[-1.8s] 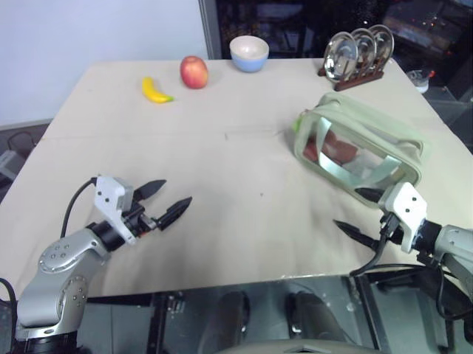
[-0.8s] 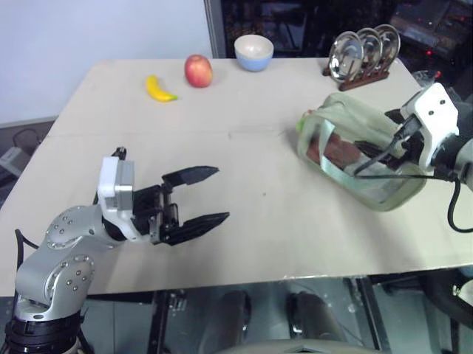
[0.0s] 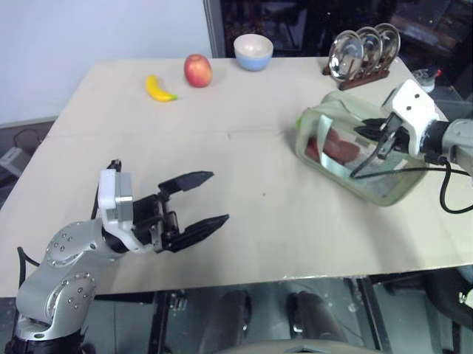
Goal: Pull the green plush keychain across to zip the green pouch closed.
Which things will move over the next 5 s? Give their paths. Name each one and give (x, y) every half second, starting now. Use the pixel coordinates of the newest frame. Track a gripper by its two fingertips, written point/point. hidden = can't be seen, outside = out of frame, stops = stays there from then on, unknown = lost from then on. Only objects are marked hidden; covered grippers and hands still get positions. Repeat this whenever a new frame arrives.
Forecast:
green zip pouch: (361, 147) (316, 152) (297, 156) (296, 156) (297, 155) (300, 154) (302, 154) (304, 154) (304, 154) (301, 153) (295, 153)
green plush keychain: (303, 121) (254, 145) (233, 153) (234, 147) (234, 145) (236, 145) (237, 145) (239, 144) (240, 139) (240, 116) (253, 105)
left gripper: (214, 173)/(229, 215) (181, 166)/(206, 192) (191, 154)/(218, 178) (221, 156)/(236, 170) (215, 154)/(226, 165) (217, 147)/(229, 164) (222, 147)/(233, 165) (227, 145)/(236, 164) (237, 146)/(241, 157) (234, 123)/(235, 127) (244, 100)/(248, 119)
right gripper: (361, 122)/(353, 129) (310, 133)/(309, 141) (287, 144)/(289, 151) (286, 148)/(287, 155) (288, 149)/(289, 156) (291, 150)/(292, 158) (293, 153)/(294, 160) (294, 153)/(295, 161) (294, 153)/(295, 161) (292, 148)/(293, 155) (287, 145)/(288, 152)

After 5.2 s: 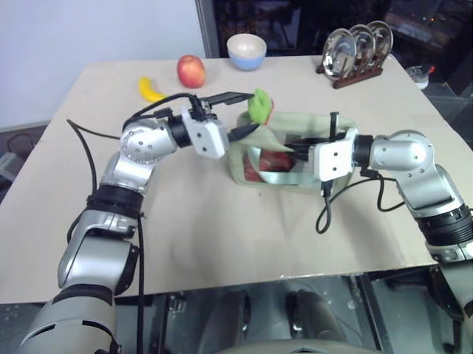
green plush keychain: (261, 107) (253, 106) (251, 107) (236, 112) (221, 139) (228, 138) (225, 137) (227, 133) (250, 109) (266, 117) (273, 120)
left gripper: (254, 95)/(259, 125) (241, 67)/(253, 100) (198, 116)/(217, 131) (225, 143)/(238, 157) (205, 151)/(215, 161) (210, 143)/(219, 154) (224, 146)/(230, 157) (233, 144)/(234, 148) (246, 114)/(247, 117) (251, 94)/(253, 113) (222, 127)/(231, 142)
right gripper: (285, 145)/(285, 153) (284, 145)/(285, 153) (282, 145)/(283, 153) (282, 145)/(283, 153) (282, 146)/(284, 154) (282, 146)/(284, 154) (282, 146)/(284, 155) (283, 147)/(285, 155) (281, 144)/(281, 152) (278, 142)/(280, 150) (299, 122)/(292, 149)

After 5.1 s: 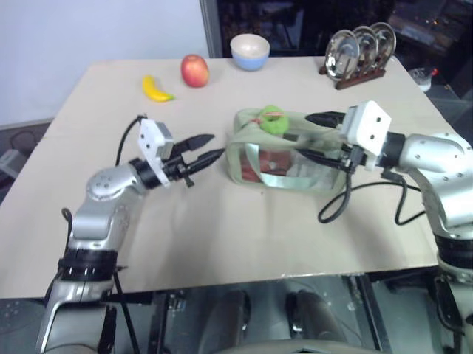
green zip pouch: (290, 150) (295, 151) (295, 151) (296, 151) (296, 151) (297, 151) (295, 150) (295, 149) (290, 142) (277, 134) (273, 140)
green plush keychain: (273, 120) (276, 119) (277, 119) (278, 119) (277, 120) (275, 118) (270, 103) (275, 84) (304, 69) (347, 91) (351, 154)
left gripper: (215, 136)/(225, 149) (208, 146)/(218, 158) (230, 145)/(239, 157) (238, 151)/(240, 155) (238, 150)/(240, 153) (239, 149)/(242, 152) (236, 147)/(240, 149) (235, 146)/(240, 147) (231, 144)/(235, 145) (217, 140)/(222, 141) (213, 139)/(218, 139)
right gripper: (305, 117)/(295, 149) (345, 156)/(327, 198) (336, 153)/(316, 200) (313, 138)/(294, 191) (292, 99)/(278, 146) (282, 104)/(278, 134) (276, 101)/(277, 107) (280, 76)/(282, 82) (314, 60)/(314, 66) (358, 87)/(358, 92) (356, 158)/(355, 161)

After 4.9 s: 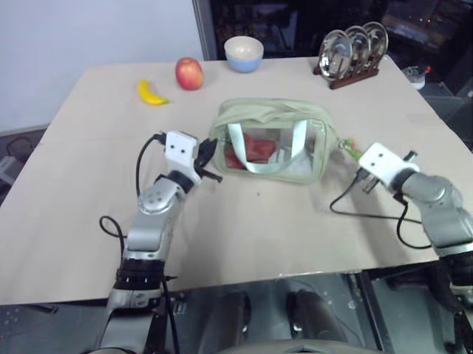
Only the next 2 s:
green zip pouch: (274, 139) (271, 145) (266, 134) stops
green plush keychain: (353, 150) (341, 167) (333, 119) (328, 142) (327, 148)
left gripper: (213, 139)/(218, 139) (213, 142)/(218, 142) (212, 145)/(217, 145) (204, 152)/(221, 159) (194, 159)/(220, 173)
right gripper: (360, 155)/(358, 158) (342, 170)/(340, 173) (333, 121)/(332, 125) (342, 137)/(331, 151) (360, 145)/(336, 171)

